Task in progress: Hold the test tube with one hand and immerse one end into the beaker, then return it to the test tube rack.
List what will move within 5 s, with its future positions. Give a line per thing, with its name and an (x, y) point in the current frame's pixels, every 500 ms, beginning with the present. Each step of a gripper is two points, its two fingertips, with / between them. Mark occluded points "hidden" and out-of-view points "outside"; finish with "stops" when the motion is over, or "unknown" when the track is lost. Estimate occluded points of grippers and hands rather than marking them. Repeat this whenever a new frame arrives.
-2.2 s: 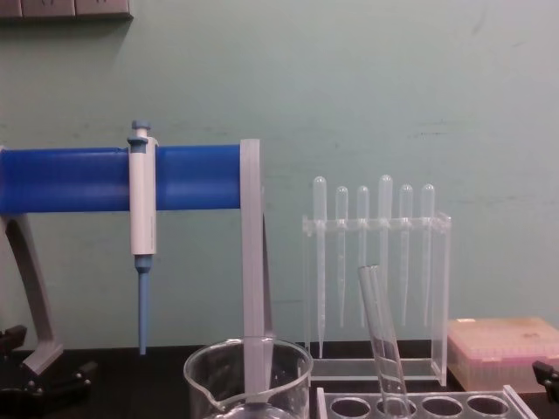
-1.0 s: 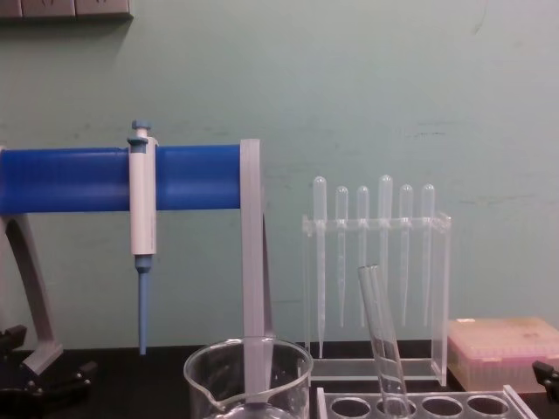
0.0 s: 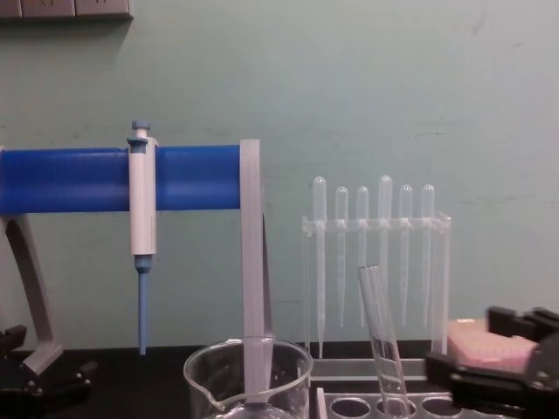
glass test tube: (391, 383) (391, 383) (391, 383) (393, 382) (396, 347) (395, 280) (395, 257) stops
robot's right gripper: (427, 368)/(485, 320) (365, 358)/(419, 320) (346, 354)/(395, 324) (352, 346)/(378, 330) (365, 299)/(378, 293) (368, 213)/(381, 209) (367, 199)/(381, 195) stops

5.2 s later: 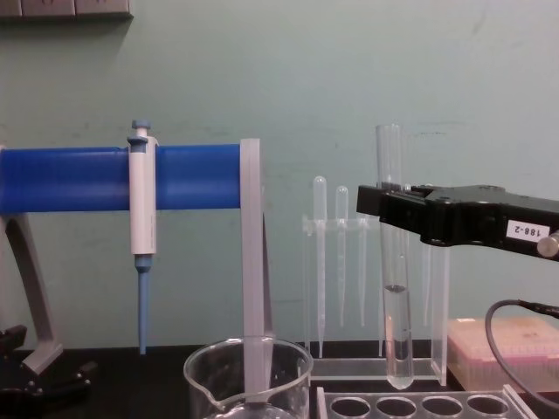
glass test tube: (395, 258) (395, 258) (395, 258) (395, 258) (395, 258) (395, 258) (395, 258) (395, 258) (395, 258) (395, 257) (377, 249)

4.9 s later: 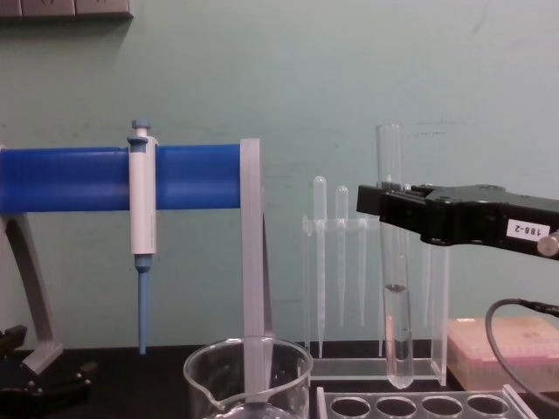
glass test tube: (395, 257) (308, 217) (254, 237) (249, 296) (248, 338) (249, 351) stops
robot's right gripper: (366, 200)/(380, 196) (278, 162)/(293, 159) (226, 186)/(241, 182) (217, 253)/(233, 247) (219, 290)/(235, 284) (221, 303)/(237, 296) stops

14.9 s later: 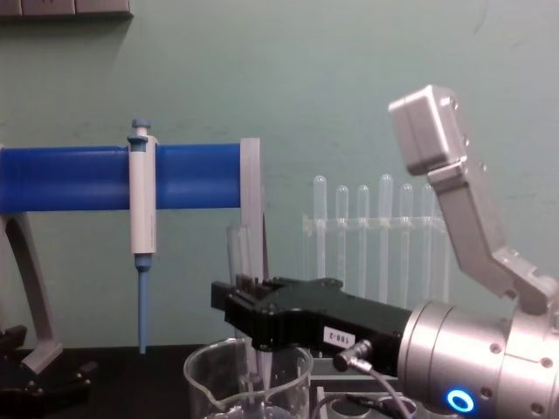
glass test tube: (248, 344) (271, 273) (293, 203) (356, 210) (394, 254) (397, 287) (401, 320) (399, 345) (396, 368) (394, 382) (394, 382)
robot's right gripper: (221, 293)/(237, 286) (210, 214)/(227, 209) (241, 123)/(258, 121) (343, 147)/(359, 144) (368, 216)/(384, 210) (371, 244)/(387, 237) (374, 262)/(390, 255) (369, 302)/(384, 294) (370, 327)/(385, 318) (357, 339)/(388, 320) (393, 363)/(457, 328)

